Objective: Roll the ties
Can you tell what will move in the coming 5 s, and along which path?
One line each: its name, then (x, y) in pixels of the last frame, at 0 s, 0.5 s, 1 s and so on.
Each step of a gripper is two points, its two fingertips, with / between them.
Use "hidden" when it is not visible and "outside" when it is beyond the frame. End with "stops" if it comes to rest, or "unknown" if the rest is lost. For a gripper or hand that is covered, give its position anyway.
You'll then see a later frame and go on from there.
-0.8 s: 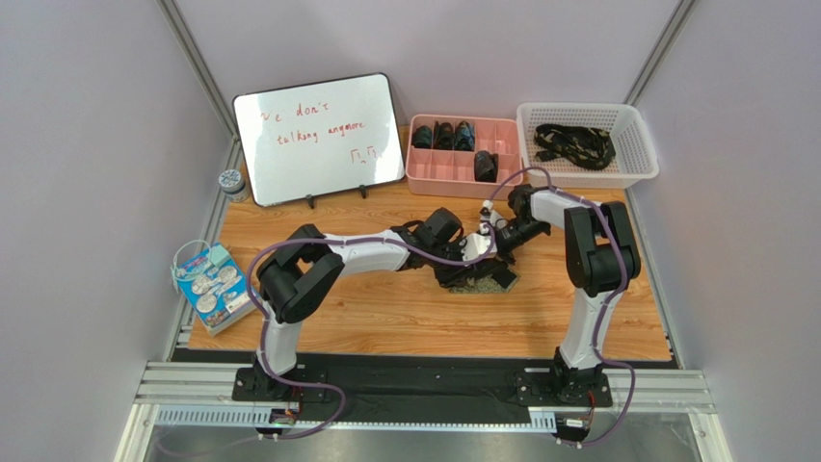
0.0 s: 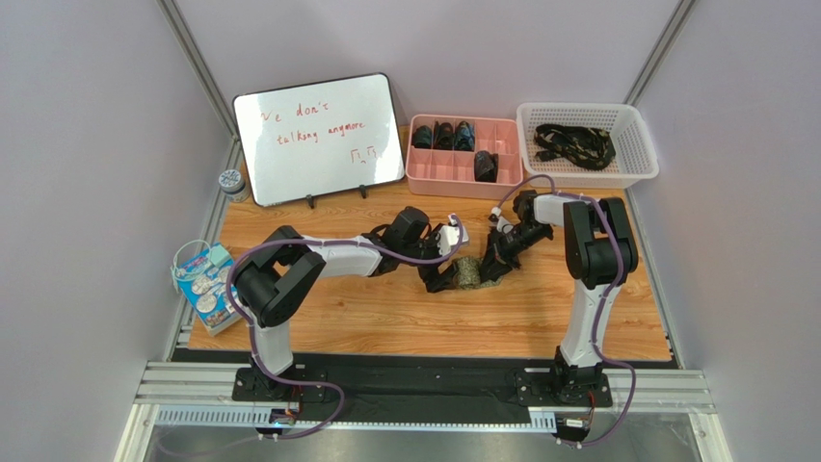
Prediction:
green patterned tie: (470, 273) (471, 274) (470, 274) (470, 275) (468, 276) (465, 277) (462, 279) (461, 273) (467, 249) (480, 210) (495, 187)
robot's left gripper: (449, 261)/(456, 287) (463, 261)/(467, 288) (467, 274)/(467, 276) (464, 274)/(465, 280) (463, 275)/(464, 281) (462, 276)/(462, 282) (460, 276)/(460, 282) (458, 279)/(459, 284) (448, 270)/(454, 296) (419, 237)/(431, 266) (398, 251)/(413, 277)
robot's right gripper: (478, 281)/(478, 281) (477, 279)/(477, 279) (477, 275)/(480, 277) (487, 260)/(508, 275) (468, 260)/(483, 274) (465, 264)/(477, 275) (462, 264)/(474, 274) (462, 271)/(466, 274) (465, 272)/(465, 272) (492, 205)/(492, 205) (517, 155)/(518, 155)

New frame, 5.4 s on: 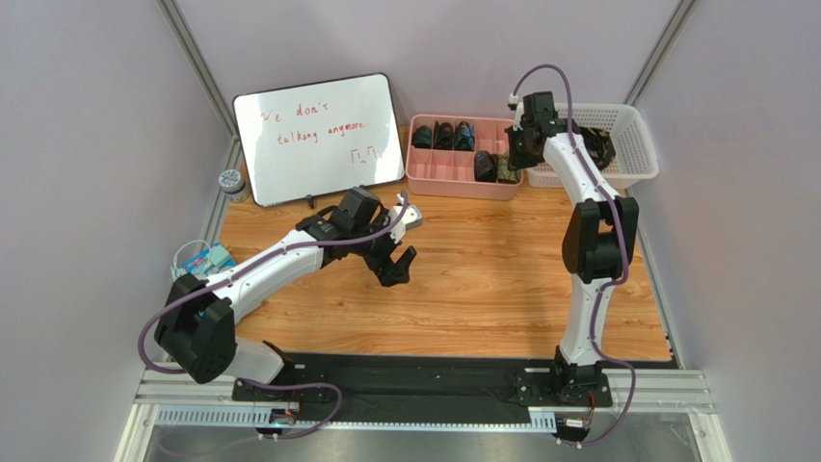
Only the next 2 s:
robot's left gripper: (392, 253)/(408, 279) (391, 254)/(407, 280) (381, 249)/(399, 272) (364, 213)/(388, 232) (333, 230)/(362, 241)
robot's right gripper: (514, 168)/(514, 168) (511, 170)/(511, 170) (499, 167)/(516, 166) (494, 135)/(529, 129) (512, 229)/(548, 222)

